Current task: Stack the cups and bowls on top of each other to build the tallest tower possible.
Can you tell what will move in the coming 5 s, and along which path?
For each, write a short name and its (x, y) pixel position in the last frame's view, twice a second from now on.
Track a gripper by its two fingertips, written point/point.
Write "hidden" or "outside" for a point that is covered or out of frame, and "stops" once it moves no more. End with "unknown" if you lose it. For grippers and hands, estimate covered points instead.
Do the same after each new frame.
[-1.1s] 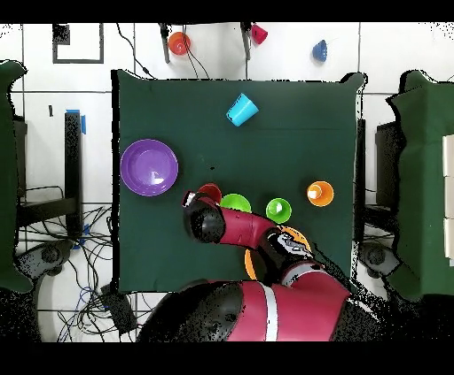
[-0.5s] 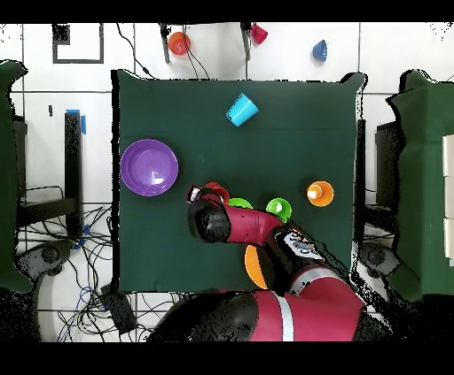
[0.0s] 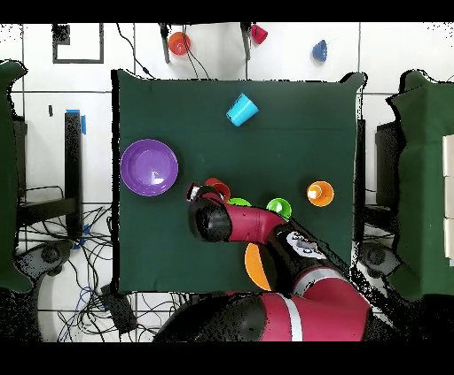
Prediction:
red cup: (217, 191) (208, 183) (195, 173) (190, 156) (187, 152) (178, 161) (177, 177) (178, 182) (176, 189) (177, 189) (178, 186)
gripper: (205, 185)/(205, 185) (195, 176)/(195, 176) (181, 167)/(181, 167) (177, 148)/(177, 148) (173, 145)/(173, 145) (165, 157)/(165, 157) (166, 171)/(166, 171) (168, 174)/(168, 174) (166, 182)/(166, 182) (170, 181)/(170, 181) (169, 179)/(169, 179)

